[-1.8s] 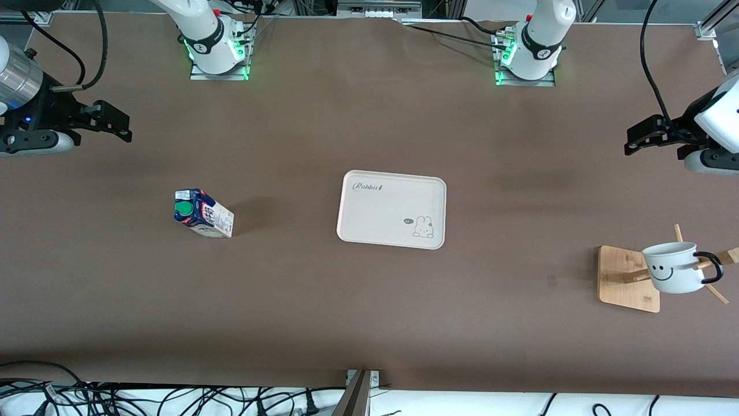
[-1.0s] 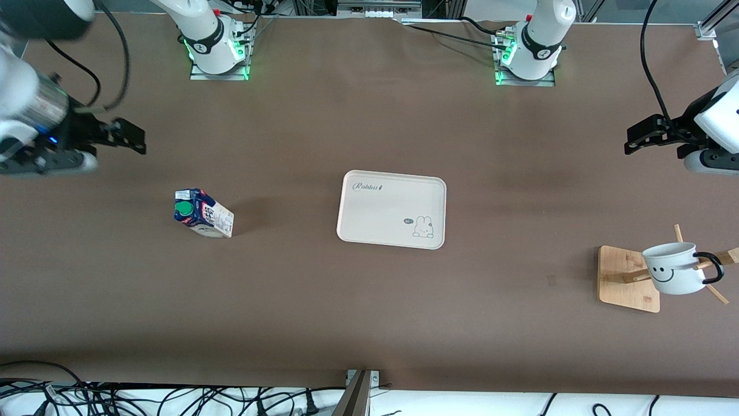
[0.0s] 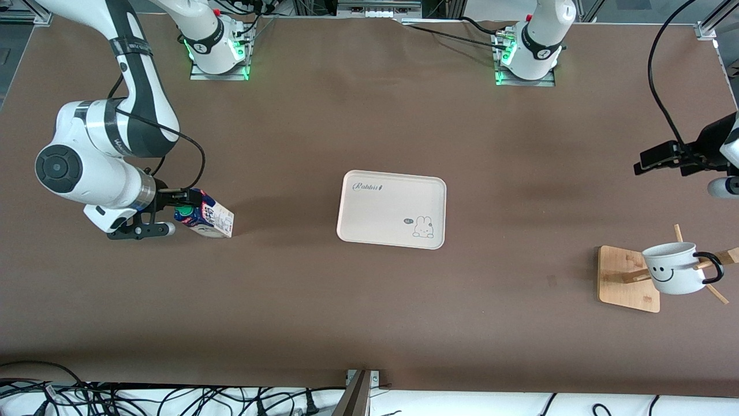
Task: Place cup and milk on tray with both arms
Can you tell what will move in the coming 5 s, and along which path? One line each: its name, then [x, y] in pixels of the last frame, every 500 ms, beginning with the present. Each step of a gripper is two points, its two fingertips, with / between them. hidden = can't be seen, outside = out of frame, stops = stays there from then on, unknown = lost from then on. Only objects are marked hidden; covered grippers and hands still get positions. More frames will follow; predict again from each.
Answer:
blue and white milk carton: [204, 214] [208, 215] [212, 217] [265, 212] [340, 204] [359, 202] stops
robot's left gripper: [635, 171]/[678, 172] [621, 196]/[662, 197] [619, 220]/[658, 219] [612, 234]/[651, 233] [615, 235]/[654, 233] [620, 236]/[659, 233] [629, 241]/[659, 233] [634, 246]/[661, 235] [640, 258]/[668, 248] [644, 269]/[672, 258] [641, 275]/[669, 264]
robot's right gripper: [162, 205]/[197, 202] [168, 208]/[197, 206] [184, 209]/[197, 208] [247, 201]/[259, 200] [337, 190]/[350, 191] [348, 192]/[360, 193] [345, 190]/[357, 191] [338, 189]/[366, 192] [309, 189]/[346, 195] [167, 177]/[208, 175] [115, 153]/[156, 148]

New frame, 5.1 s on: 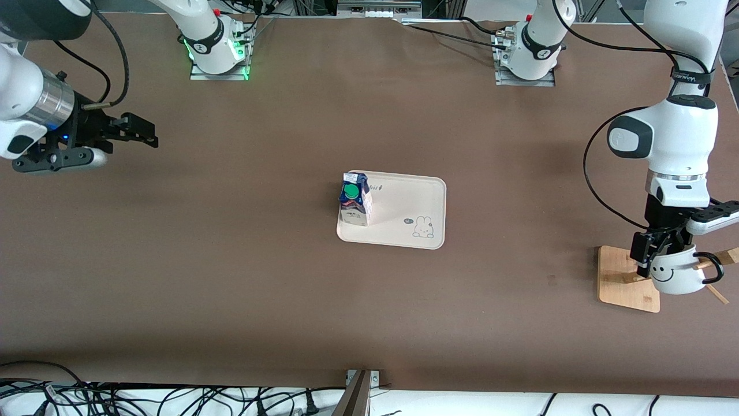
white smiley mug: [677, 268] [681, 269] [681, 269] [678, 267] [665, 263] [650, 263] [611, 241] [574, 210] [526, 208] [478, 206] [454, 205]
robot's left gripper: [643, 276]/[670, 265] [654, 277]/[659, 275] [655, 276]/[657, 275] [652, 273]/[654, 272] [638, 266]/[641, 266] [623, 266]/[626, 266] [585, 232]/[588, 233] [556, 194]/[559, 195] [509, 191]/[512, 193] [454, 187]/[456, 188] [432, 191]/[434, 191]
robot's right gripper: [114, 148]/[155, 143] [105, 137]/[148, 132] [98, 140]/[143, 135] [99, 144]/[143, 140] stops

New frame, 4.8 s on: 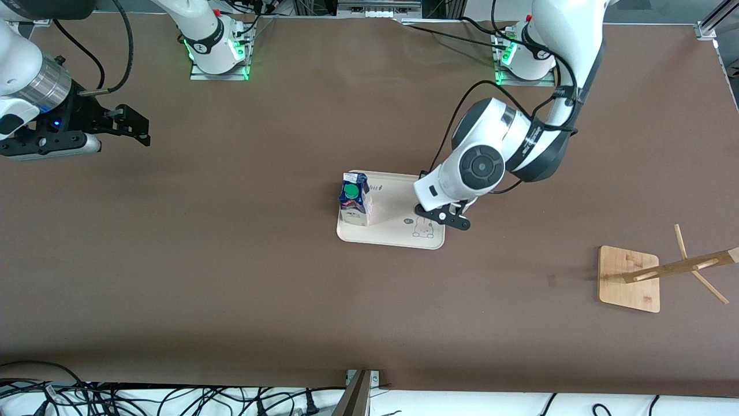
white smiley mug: [454, 205] hidden hidden hidden hidden hidden hidden hidden hidden [426, 205] [426, 205]
robot's left gripper: [436, 187]/[439, 188] [424, 193]/[426, 194] [418, 195]/[420, 196] [414, 195]/[416, 195] [409, 193]/[412, 193] [405, 195]/[407, 195] [403, 197]/[408, 198] [393, 195]/[416, 204] [404, 183]/[437, 193] [518, 191]/[562, 193] [595, 190]/[641, 184]

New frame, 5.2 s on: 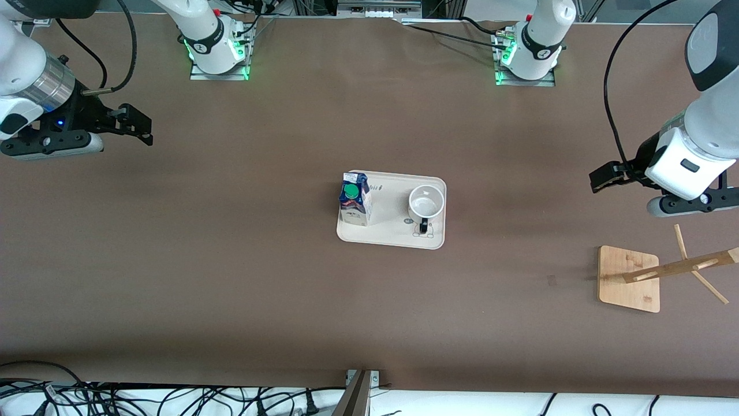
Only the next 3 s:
robot's left gripper: [593, 188]/[639, 182] [587, 174]/[633, 170] [599, 165]/[645, 163] [611, 164]/[657, 165] [627, 163]/[673, 163] [630, 157]/[676, 158] [633, 154]/[679, 154]

